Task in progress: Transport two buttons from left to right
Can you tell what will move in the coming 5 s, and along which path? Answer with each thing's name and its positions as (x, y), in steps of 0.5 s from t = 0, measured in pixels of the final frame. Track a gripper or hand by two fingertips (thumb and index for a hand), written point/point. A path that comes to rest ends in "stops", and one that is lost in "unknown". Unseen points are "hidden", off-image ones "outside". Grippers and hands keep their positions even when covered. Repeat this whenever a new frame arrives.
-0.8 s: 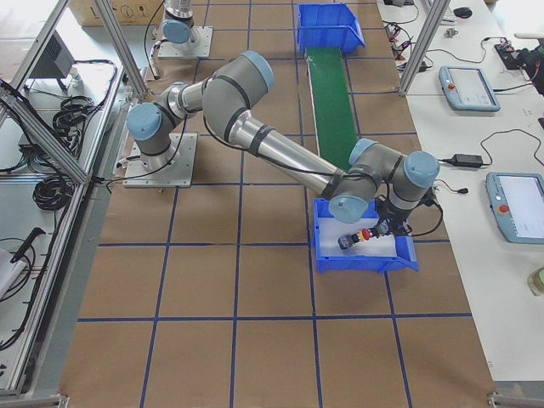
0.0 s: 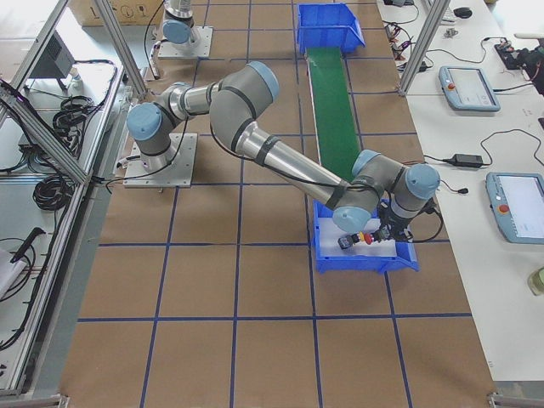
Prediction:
robot gripper: (385, 238)/(381, 230) (385, 238)/(381, 230) (385, 238)/(381, 230) (386, 239)/(380, 230) (387, 239)/(380, 228) (394, 227)/(386, 216) (400, 202)/(391, 191) (405, 154)/(395, 144) (385, 125)/(376, 115) (352, 104)/(347, 96) (320, 84)/(317, 76)
human hand: outside outside outside outside (510, 40)/(505, 37) (511, 37)/(503, 34) (514, 31)/(505, 27) (524, 16)/(511, 11) (525, 14)/(511, 9) (521, 18)/(507, 13) (517, 21)/(503, 18)

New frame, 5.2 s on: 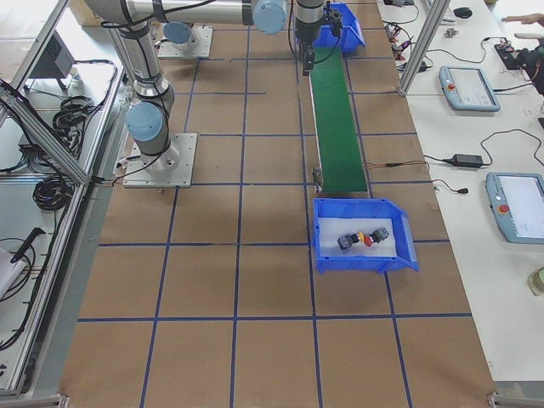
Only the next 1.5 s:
robot gripper: (306, 76)/(305, 68) (297, 74)/(298, 66) stops
human hand: (516, 23)/(502, 20) (512, 42)/(505, 38) stops

